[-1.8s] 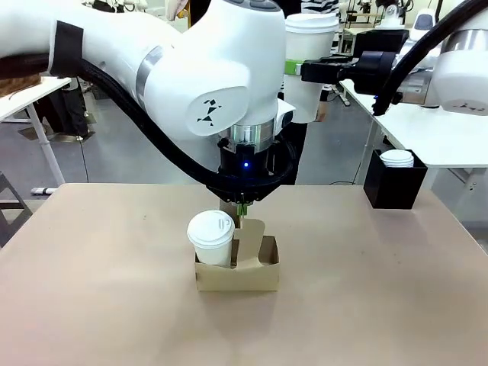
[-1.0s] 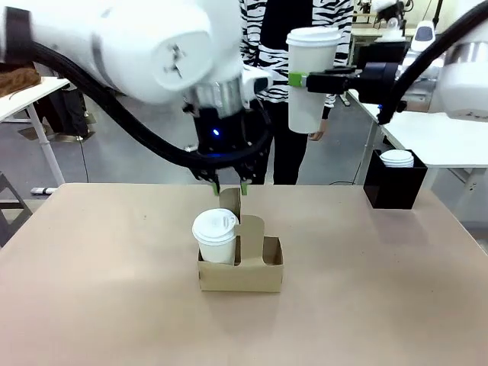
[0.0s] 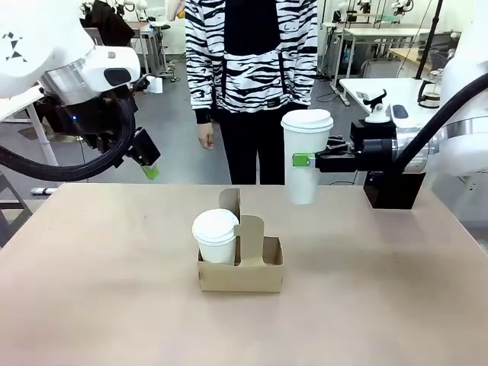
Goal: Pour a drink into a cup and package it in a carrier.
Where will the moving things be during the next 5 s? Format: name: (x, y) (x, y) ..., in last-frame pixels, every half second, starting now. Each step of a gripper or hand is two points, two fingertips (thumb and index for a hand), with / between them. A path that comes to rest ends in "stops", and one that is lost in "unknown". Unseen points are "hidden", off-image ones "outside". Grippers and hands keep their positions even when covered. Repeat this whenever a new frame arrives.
white lidded paper cup: (305, 156) (295, 170) (280, 194) (273, 210) (270, 226) (269, 237) (268, 240) (267, 242) stops
hand on the left: (211, 146)/(207, 149) (217, 154)/(212, 157) (224, 162)/(219, 166) (220, 169)/(215, 173) (211, 179)/(206, 184) (207, 184)/(201, 190) (210, 184)/(205, 189) (218, 183)/(212, 189) (230, 182)/(224, 188) (242, 181)/(236, 187) (237, 181)/(231, 187)
hand on the right: outside (305, 141)/(309, 146) (310, 164)/(315, 169) (314, 168)/(318, 173) (308, 171)/(312, 176) (308, 174)/(312, 179) (316, 178)/(321, 182) (325, 180)/(330, 185) (333, 182)/(338, 187) (342, 183)/(347, 188) (336, 184)/(341, 189)
robot's left gripper: (154, 177)/(123, 165) (141, 187)/(110, 175) (125, 206)/(100, 190) (130, 209)/(107, 193) stops
robot's right gripper: (292, 148)/(293, 158) (278, 163)/(283, 176) (264, 185)/(276, 201) (254, 199)/(268, 215) (256, 215)/(270, 231) (249, 237)/(267, 252) (250, 235)/(270, 254) (257, 234)/(277, 254) (278, 217)/(295, 240) (344, 184)/(348, 206) (394, 164)/(380, 170)

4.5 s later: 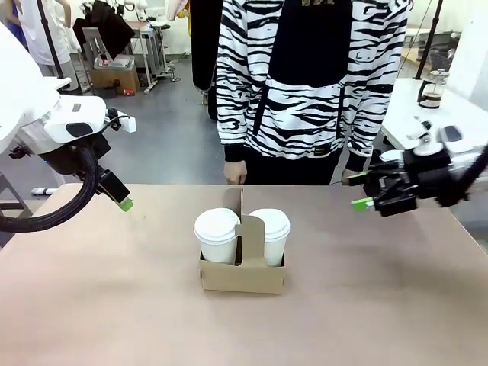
brown cardboard cup carrier: (242, 250) (242, 250) (242, 250) (242, 250) (242, 250) (250, 238) (287, 176) (327, 134) (373, 119) (419, 105) (447, 96)
white lidded paper cup: (218, 243) (218, 243) (218, 243) (218, 243) (218, 243) (227, 231) (273, 172) (319, 130) (366, 117) (413, 103) (441, 95)
white lidded paper cup: (267, 245) (267, 245) (267, 245) (267, 245) (267, 245) (272, 232) (300, 165) (335, 121) (381, 110) (426, 99) (454, 92)
hand on the left: (242, 181)/(236, 187) (237, 181)/(231, 187) (232, 181)/(226, 186) (228, 175)/(224, 180) (233, 162)/(232, 171) (254, 197)/(247, 208) (301, 128)/(293, 137) (347, 84)/(340, 92) (391, 80)/(390, 85) (434, 76)/(439, 79) (437, 90)/(441, 93)
hand on the right: (342, 183)/(347, 188) (336, 184)/(341, 189) (330, 185)/(335, 189) (324, 185)/(329, 190) (319, 182)/(323, 186) (310, 171)/(312, 175) outside outside outside outside outside
robot's right gripper: (344, 184)/(348, 206) (394, 164)/(380, 170) (403, 172)/(391, 176) (399, 168)/(387, 172) stops

